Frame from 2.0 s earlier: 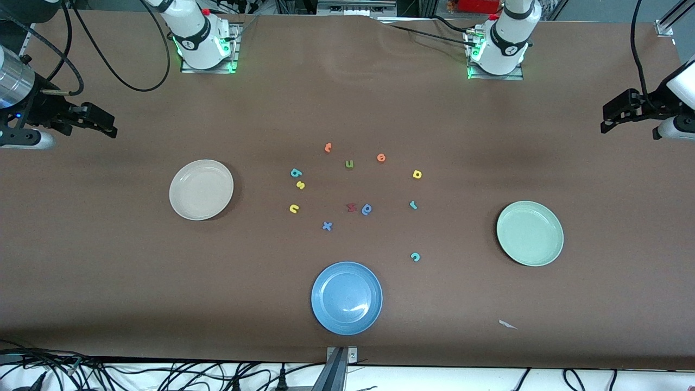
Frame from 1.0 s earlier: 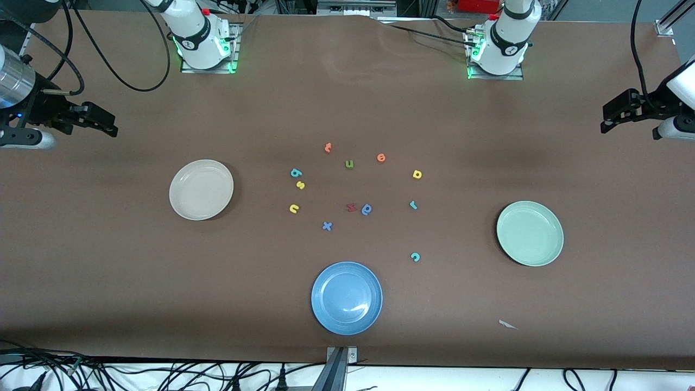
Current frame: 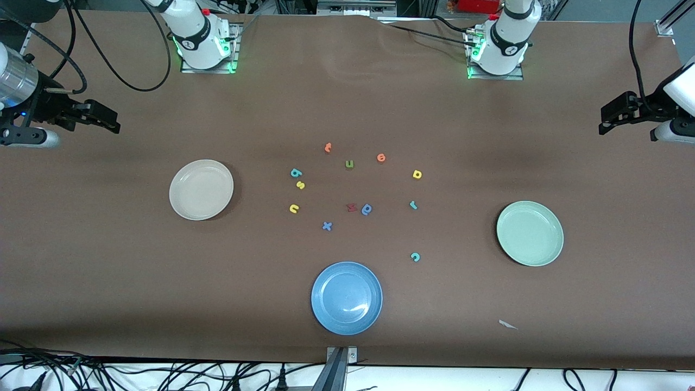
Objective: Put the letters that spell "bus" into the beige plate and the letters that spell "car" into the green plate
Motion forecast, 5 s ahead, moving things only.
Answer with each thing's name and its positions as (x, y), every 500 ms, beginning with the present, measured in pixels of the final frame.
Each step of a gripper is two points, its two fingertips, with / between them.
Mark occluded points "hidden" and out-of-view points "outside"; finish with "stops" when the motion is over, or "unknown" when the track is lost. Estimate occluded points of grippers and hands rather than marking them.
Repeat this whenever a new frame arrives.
robot's left gripper: (602, 130)/(649, 136) (595, 135)/(642, 142) (535, 164)/(576, 173) (470, 176)/(504, 186) (431, 169)/(461, 179) (412, 166)/(440, 174) (403, 168)/(428, 175) (406, 169)/(424, 174) (412, 172)/(423, 175) (414, 173)/(422, 175) (436, 189)/(445, 191)
robot's right gripper: (76, 127)/(117, 130) (78, 125)/(118, 127) (78, 125)/(119, 127) (84, 123)/(124, 125) (143, 150)/(180, 149) (199, 186)/(232, 188) (243, 195)/(271, 204) (277, 197)/(297, 208) (279, 202)/(296, 212) (281, 203)/(297, 213) (288, 208)/(294, 212)

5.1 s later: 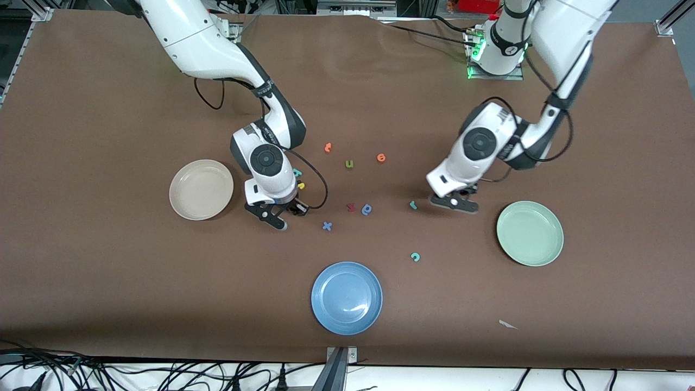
robot's left gripper: (444, 192)/(452, 194) (513, 213)/(522, 215) (523, 217)/(534, 220) (494, 230)/(525, 234) (432, 219)/(460, 215) (405, 212)/(430, 205) (401, 208)/(421, 201) (404, 206)/(417, 202) (408, 207)/(417, 204) (410, 207)/(415, 205) (420, 215)/(425, 213)
robot's right gripper: (288, 208)/(294, 212) (261, 207)/(269, 211) (209, 195)/(218, 198) (199, 185)/(219, 189) (251, 176)/(278, 184) (284, 179)/(304, 186) (289, 180)/(306, 186) (293, 183)/(305, 187) (291, 188)/(298, 191) (233, 184)/(241, 187) (201, 169)/(209, 171)

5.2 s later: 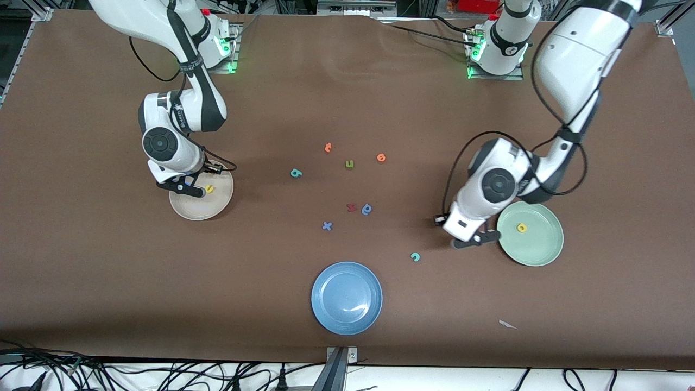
teal letter b: (295, 173) (295, 173) (295, 173) (295, 173) hidden hidden hidden hidden hidden hidden (191, 182)
robot's left gripper: (444, 223)/(449, 222) (506, 236)/(512, 236) (526, 229)/(544, 233) (464, 236)/(495, 238) (419, 250)/(447, 243) (406, 258)/(431, 247) (408, 259)/(427, 249) (411, 258)/(425, 251) (414, 258)/(422, 254) (415, 258)/(422, 254) (459, 255)/(466, 253)
robot's right gripper: (199, 167)/(212, 171) (230, 164)/(257, 173) (278, 165)/(298, 176) (284, 167)/(301, 177) (287, 169)/(300, 177) (291, 172)/(300, 177) (243, 175)/(253, 180) (185, 178)/(196, 182) (184, 180)/(203, 187) (166, 178)/(199, 186) (119, 164)/(157, 169)

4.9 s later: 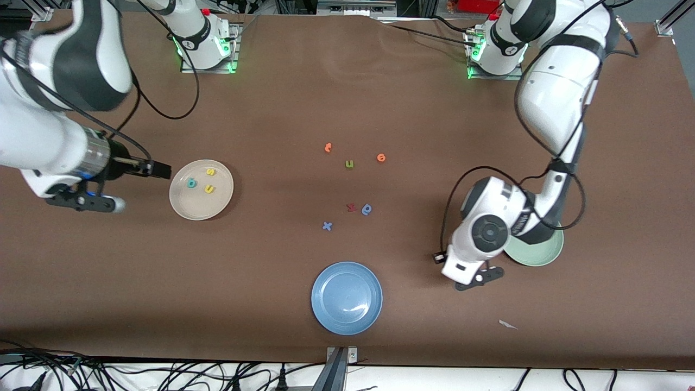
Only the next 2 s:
robot's left gripper: (448, 256)/(455, 253) (510, 250)/(518, 249) (532, 235)/(541, 234) (522, 227)/(544, 227) (524, 203)/(560, 206)
robot's right gripper: (128, 168)/(166, 173) (100, 155)/(140, 159) (70, 120)/(110, 125) (72, 128)/(112, 133) (68, 135)/(108, 140)

